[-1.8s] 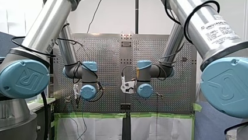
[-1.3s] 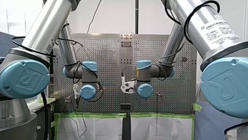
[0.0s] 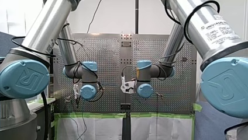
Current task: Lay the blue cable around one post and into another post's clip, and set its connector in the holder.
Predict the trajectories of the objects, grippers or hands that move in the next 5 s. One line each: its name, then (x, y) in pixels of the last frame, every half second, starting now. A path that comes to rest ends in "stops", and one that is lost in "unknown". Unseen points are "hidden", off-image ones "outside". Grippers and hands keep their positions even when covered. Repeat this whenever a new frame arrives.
robot's right gripper: (134, 83) (134, 83) (134, 83) (134, 83) (134, 83) (134, 83) (134, 83) (134, 83) (134, 83) (134, 83) (135, 93)

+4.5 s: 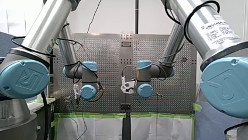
blue cable: (84, 114) (83, 116) (83, 117) (86, 111) (85, 104) (79, 97) (75, 91) (73, 84) (70, 78) (67, 75) (65, 73)
robot's left gripper: (97, 85) (98, 87) (98, 87) (101, 77) (95, 71) (90, 66) (82, 57) (79, 48) (74, 37) (69, 33) (69, 30)
robot's right gripper: (134, 83) (135, 93) (136, 94) (133, 81) (131, 66) (126, 53) (124, 49) (122, 42) (119, 37) (116, 35) (116, 30)

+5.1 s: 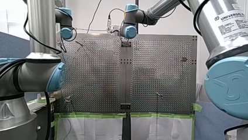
blue cable: (65, 73) (65, 75) (66, 76) (68, 77) (69, 77) (70, 75) (72, 73) (72, 70) (74, 69) (77, 67) (80, 65)
robot's left gripper: (68, 31) (68, 36) (69, 41) (70, 45) (71, 47) (71, 48) (75, 47) (74, 50) stops
robot's right gripper: (116, 30) (116, 31) (114, 37) (117, 40) (123, 42) (127, 48) (129, 52) (134, 59) (142, 65) (153, 70) (166, 75)

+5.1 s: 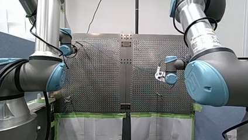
blue cable: (81, 65) (85, 64) (90, 65) (92, 66) (95, 67) (95, 71) stops
robot's left gripper: (74, 50) (74, 50) (74, 50) (74, 50) (74, 50) (75, 51) (73, 55) (74, 55) (65, 54) (64, 39) (66, 25)
robot's right gripper: (169, 77) (183, 89) (194, 100) (201, 102) (200, 106) (193, 105) (189, 104) (188, 104) stops

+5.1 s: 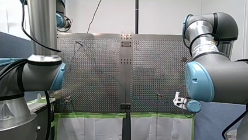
robot's left gripper: (67, 24) (70, 19) (73, 29) (75, 34) (75, 37) (72, 40) (70, 41) (70, 41) (70, 41) (71, 41) (79, 43)

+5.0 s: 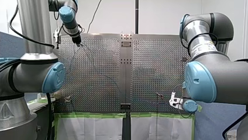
blue cable: (96, 71) (96, 71) (96, 71) (97, 73) (97, 74) (98, 74) (99, 73) (99, 73) (100, 73) (99, 75) (99, 77)
robot's left gripper: (79, 43) (89, 57) (95, 68) (104, 77) (110, 85) (118, 91) (128, 98) (133, 99) (132, 97) (133, 98) (130, 107)
robot's right gripper: (182, 104) (181, 104) (181, 104) (181, 103) (176, 99) (174, 99) stops

